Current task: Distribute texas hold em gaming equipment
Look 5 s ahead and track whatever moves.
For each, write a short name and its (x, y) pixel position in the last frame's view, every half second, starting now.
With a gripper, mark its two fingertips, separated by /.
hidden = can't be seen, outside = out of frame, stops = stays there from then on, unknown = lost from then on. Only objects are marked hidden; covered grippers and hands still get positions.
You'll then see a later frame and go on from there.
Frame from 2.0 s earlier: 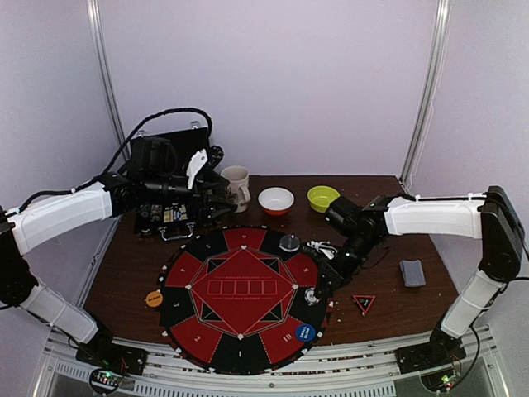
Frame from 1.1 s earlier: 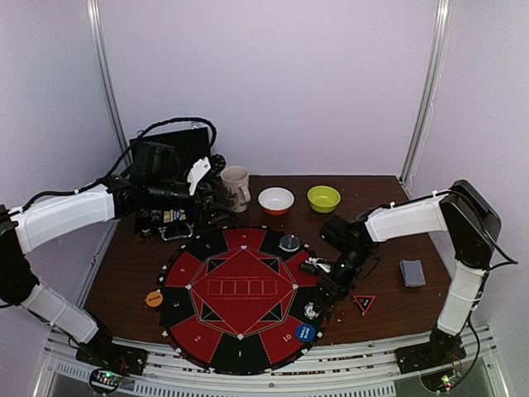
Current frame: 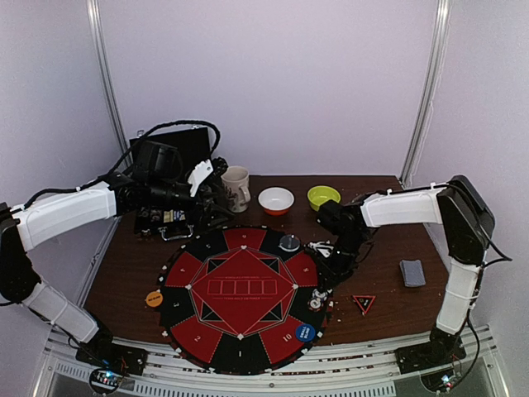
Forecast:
blue and white poker chip: (321, 294) (320, 294) (312, 297) (310, 295) (310, 294) hidden hidden hidden hidden hidden (316, 302)
left gripper: (234, 216)/(229, 197) (223, 217)/(217, 205) (221, 218)/(216, 207) (220, 219)/(216, 208) (219, 221)/(215, 210) (217, 222)/(214, 211) (217, 221)/(213, 210) (217, 221)/(213, 210) (217, 221)/(213, 210) (210, 220)/(208, 210) (149, 214)/(154, 205)
right gripper: (318, 289)/(327, 294) (312, 290)/(324, 295) (305, 295)/(318, 302) (303, 295)/(316, 300) (298, 295)/(314, 299) (299, 293)/(312, 298) (304, 292)/(315, 298) (308, 302)/(319, 307) (308, 306)/(319, 311) (305, 304)/(318, 309) (302, 268)/(316, 273)

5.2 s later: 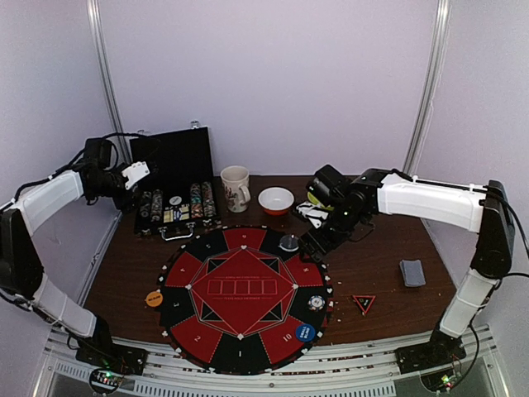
mixed poker chip stack: (155, 215) (155, 215) (155, 215) (155, 215) (155, 215) (155, 215) (155, 215) (155, 215) (155, 215) (157, 205) (159, 194)
left gripper: (130, 212)/(137, 203) (144, 225)/(149, 215) (148, 227)/(152, 216) (150, 226)/(154, 215) (152, 226)/(155, 214) (152, 225)/(155, 214) (152, 225)/(155, 214) (152, 225)/(155, 215) (154, 225)/(156, 214) (155, 212)/(158, 202) (162, 199)/(163, 190)
right gripper: (301, 256)/(316, 262) (298, 262)/(315, 266) (296, 261)/(313, 264) (296, 264)/(312, 266) (296, 265)/(313, 267) (297, 266)/(314, 267) (298, 266)/(314, 268) (298, 267)/(314, 268) (297, 267)/(314, 268) (295, 256)/(312, 258) (278, 230)/(297, 236)

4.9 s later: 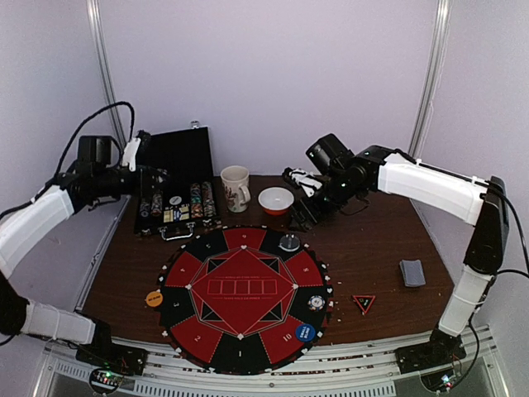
mixed poker chip stack: (161, 176) (153, 256) (172, 286) (171, 297) (173, 298) (173, 298) (173, 297) (174, 297) (173, 294) (172, 296) (170, 298)
left gripper: (164, 181)/(164, 172) (158, 261)/(157, 251) (178, 291)/(176, 281) (176, 303)/(175, 292) (179, 303)/(178, 293) (179, 303)/(178, 293) (176, 304)/(175, 291) (174, 305)/(172, 289) (165, 300)/(164, 281) (151, 287)/(148, 270) (147, 273)/(140, 260)
right gripper: (289, 227)/(307, 231) (241, 243)/(263, 252) (189, 294)/(209, 301) (183, 299)/(203, 307) (181, 303)/(201, 312) (177, 302)/(197, 311) (175, 300)/(192, 310) (172, 299)/(186, 309) (170, 297)/(183, 306) (168, 298)/(181, 307) (166, 301)/(179, 310)

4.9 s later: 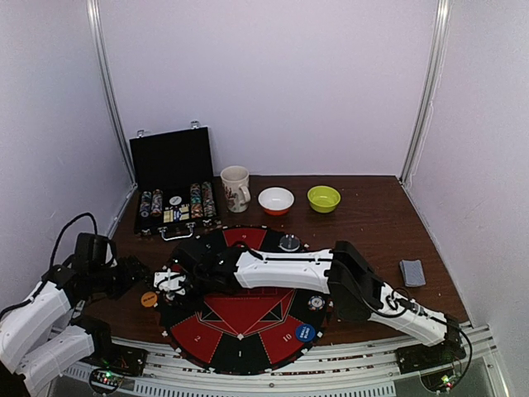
left gripper: (147, 275)/(141, 261) (145, 266)/(135, 252) (143, 259)/(132, 246) (143, 250)/(137, 235) (175, 274)/(178, 259) (178, 287)/(184, 275) (182, 300)/(191, 290) (199, 274)/(208, 261) (219, 216)/(227, 198) (223, 195)/(229, 176) (221, 195)/(228, 175)
right gripper: (166, 299)/(179, 309) (163, 307)/(176, 316) (162, 316)/(180, 323) (174, 288)/(202, 297) (259, 223)/(281, 234) (279, 222)/(299, 236) (299, 222)/(316, 237) (334, 223)/(351, 236) (387, 258)/(421, 260) (400, 275)/(436, 275) (397, 278)/(432, 278)

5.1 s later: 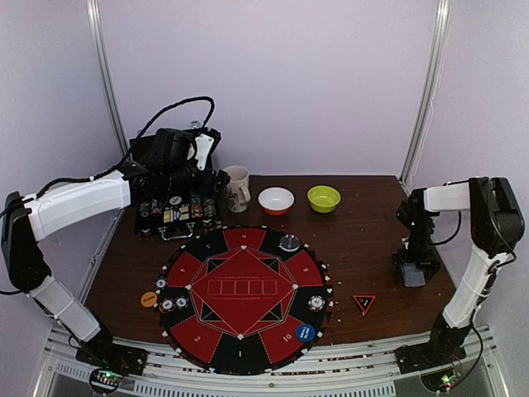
blue-backed deck of cards: (412, 273) (409, 273) (408, 274) (408, 273) (383, 268) (314, 255) (253, 245) (245, 251) (244, 246) (245, 241) (245, 239)
left gripper: (221, 195)/(227, 175) (219, 196)/(226, 176) (219, 196)/(226, 176) (217, 195)/(225, 175) (220, 201)/(226, 182) (227, 216)/(228, 202) (233, 231)/(231, 220) (236, 243)/(234, 234) (242, 251)/(241, 241) (240, 249)/(240, 241) (240, 246)/(240, 241)
right gripper: (397, 279)/(431, 279) (394, 278)/(423, 280) (394, 279)/(422, 284) (397, 275)/(419, 279) (374, 269)/(394, 274) (310, 259)/(324, 266) (254, 251)/(263, 260) (247, 256)/(256, 265) (245, 252)/(255, 262) (245, 246)/(255, 256) (244, 245)/(254, 254)

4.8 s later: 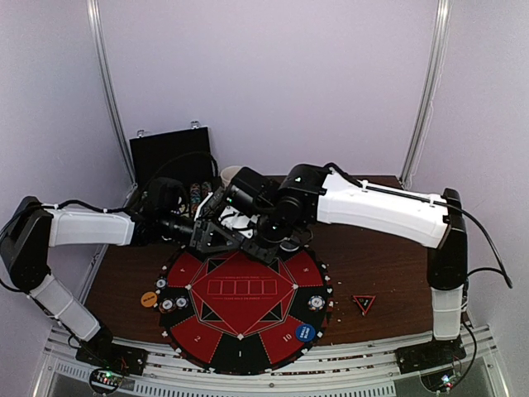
blue-backed deck of cards: (245, 241) (245, 238) (243, 237) (238, 247) (236, 259) (235, 262) (235, 263) (238, 260) stops
left gripper: (240, 247)/(240, 241) (240, 245)/(240, 240) (239, 240)/(238, 235) (232, 229)/(231, 222) (224, 228)/(224, 220) (223, 240)/(222, 232) (225, 246)/(224, 238) (224, 249)/(223, 244) (224, 251)/(224, 248) (232, 249)/(232, 245) (240, 252)/(240, 248)
right gripper: (245, 246)/(255, 256) (244, 243)/(254, 253) (242, 242)/(252, 252) (238, 251)/(249, 261) (238, 263)/(247, 272) (238, 265)/(248, 275) (237, 266)/(247, 276) (241, 263)/(250, 274) (244, 260)/(253, 271) stops

